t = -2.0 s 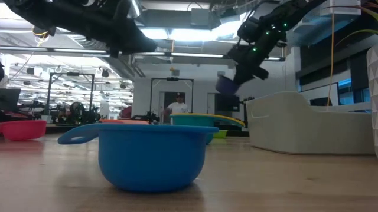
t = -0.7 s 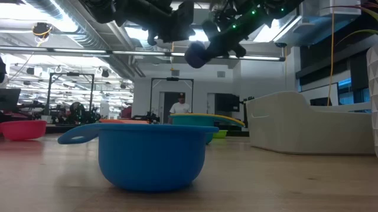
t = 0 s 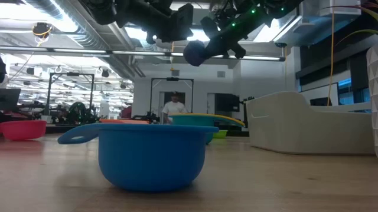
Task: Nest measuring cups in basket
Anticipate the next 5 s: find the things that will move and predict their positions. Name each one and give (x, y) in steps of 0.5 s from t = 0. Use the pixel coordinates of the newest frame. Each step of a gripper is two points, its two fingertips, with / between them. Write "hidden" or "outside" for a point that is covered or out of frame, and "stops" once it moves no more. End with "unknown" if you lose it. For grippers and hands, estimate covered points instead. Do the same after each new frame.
purple measuring cup: (196, 53) (193, 48) (191, 44) (191, 44) (191, 44) (191, 44) (191, 44) (190, 45) (189, 45) (189, 47) (190, 49)
robot's left gripper: (189, 36)/(193, 34) (184, 37)/(189, 36) (181, 38)/(186, 38) (181, 38)/(184, 38) (181, 38)/(181, 38) (183, 38)/(183, 38) (181, 38)/(186, 38) (180, 39)/(185, 38) (181, 39)/(182, 39) (182, 39)/(182, 39) (183, 38)/(188, 38)
robot's right gripper: (202, 57)/(203, 57) (200, 51)/(200, 51) (197, 46)/(197, 46) stops

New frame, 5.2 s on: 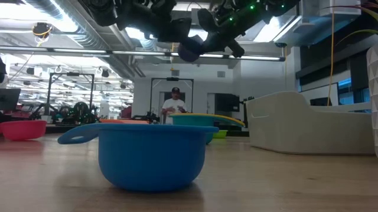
purple measuring cup: (190, 49) (193, 66) (198, 71) (197, 80) (196, 88) (197, 91) (199, 98) (200, 104) (200, 104) (200, 107) (197, 117)
robot's left gripper: (182, 42)/(188, 43) (183, 62)/(188, 61) (188, 60)/(194, 59) (191, 60)/(195, 57) (177, 75)/(182, 72) stops
robot's right gripper: (198, 50)/(199, 51) (202, 61)/(202, 61) (206, 66)/(207, 66) (208, 77)/(209, 78) (207, 85)/(208, 86) (208, 89)/(208, 90) (211, 97)/(212, 98) (211, 101)/(212, 101) stops

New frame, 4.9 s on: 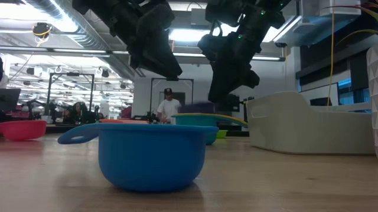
robot's left gripper: (177, 77)/(181, 73) (175, 78)/(179, 75) (156, 95)/(160, 95) (152, 118)/(157, 120) (165, 119)/(170, 120) (176, 111)/(181, 111) (164, 111)/(168, 111) (166, 126)/(171, 127) (192, 110)/(197, 108) (180, 93)/(184, 92) (160, 68)/(162, 66)
robot's right gripper: (211, 100)/(213, 102) (211, 99)/(213, 101) (230, 81)/(231, 82) (244, 73)/(244, 74) (242, 72)/(242, 73) (241, 71)/(242, 73) (241, 71)/(242, 73) (241, 71)/(241, 72) (239, 70)/(239, 71) (210, 57)/(211, 58) (184, 70)/(185, 71)

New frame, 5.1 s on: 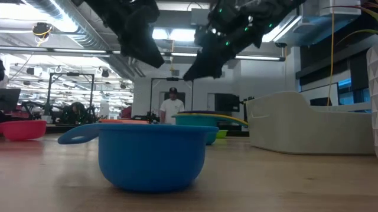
robot's left gripper: (160, 66)/(163, 63) (160, 64)/(163, 62) (160, 64)/(163, 62) (160, 64)/(162, 61) (176, 82)/(176, 75) (199, 109)/(202, 104) (206, 120)/(210, 116) (206, 119)/(211, 115) (206, 114)/(211, 111) (201, 63)/(203, 54) (155, 45)/(156, 38)
robot's right gripper: (184, 79)/(185, 80) (186, 110)/(186, 110) (199, 120)/(199, 121) (210, 126)/(210, 127) (214, 125)/(214, 126) (215, 125)/(214, 126) (215, 126)/(215, 126) (219, 124)/(219, 126) (220, 122)/(220, 123) (230, 75)/(229, 76) (260, 46)/(259, 48)

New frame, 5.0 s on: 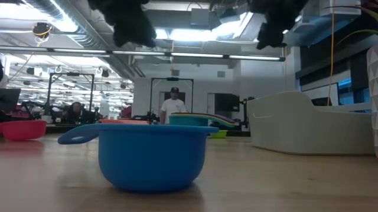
orange measuring cup: (120, 130) (120, 130) (120, 130) (120, 130) (120, 130) (132, 120) (160, 97) (189, 73) (204, 66) (200, 82) (198, 96)
robot's left gripper: (155, 45)/(156, 38) (122, 71)/(122, 68) (126, 90)/(125, 89) (141, 116)/(139, 114) (135, 133)/(132, 132) (135, 132)/(134, 132) (150, 115)/(149, 114) (201, 57)/(201, 56) (195, 72)/(196, 71) (193, 83)/(193, 82) (190, 100)/(191, 100)
robot's right gripper: (260, 46)/(259, 48) (281, 62)/(280, 64) (280, 71)/(278, 73) stops

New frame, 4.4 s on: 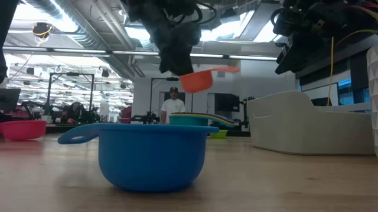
orange measuring cup: (201, 79) (199, 93) (197, 106) (196, 115) (196, 118) stops
robot's left gripper: (193, 82)/(194, 82) (194, 92)/(194, 91) (189, 108)/(190, 107) (187, 108)/(191, 106) (192, 91)/(196, 86) (193, 90)/(194, 83) (204, 125)/(206, 123) (218, 121)/(222, 119) (226, 109)/(231, 105) (198, 60)/(208, 38) (107, 3)/outside

